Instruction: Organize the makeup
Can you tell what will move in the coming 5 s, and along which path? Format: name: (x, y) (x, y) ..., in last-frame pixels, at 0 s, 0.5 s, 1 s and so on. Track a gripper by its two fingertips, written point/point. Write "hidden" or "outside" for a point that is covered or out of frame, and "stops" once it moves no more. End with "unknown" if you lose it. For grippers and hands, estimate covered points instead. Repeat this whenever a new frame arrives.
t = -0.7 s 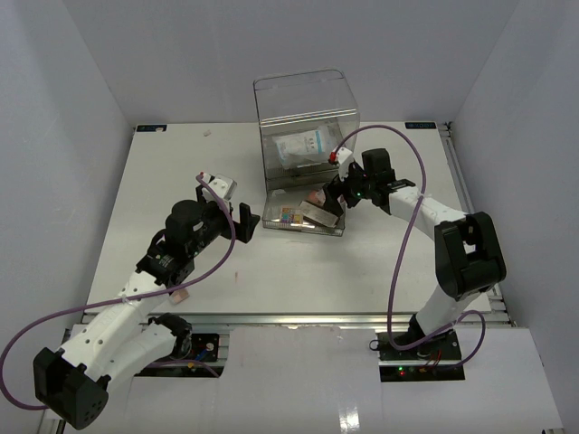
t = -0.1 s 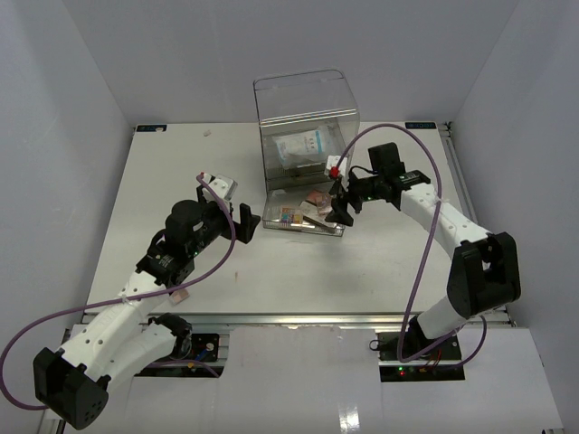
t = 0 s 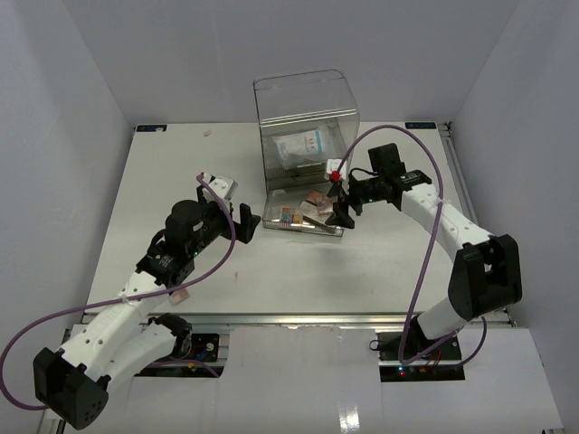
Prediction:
clear organizer drawer: (304, 211) (304, 208) (305, 204) (306, 197) (307, 189) (305, 180) stops
robot's right gripper: (324, 223)/(326, 197) (317, 279)/(302, 253) (325, 263)/(320, 238) (326, 234)/(327, 207) (314, 231)/(316, 205) (308, 214)/(316, 189) (312, 216)/(320, 189) (394, 191)/(422, 178) (407, 215)/(436, 210) (416, 209)/(446, 207) (419, 208)/(450, 208)

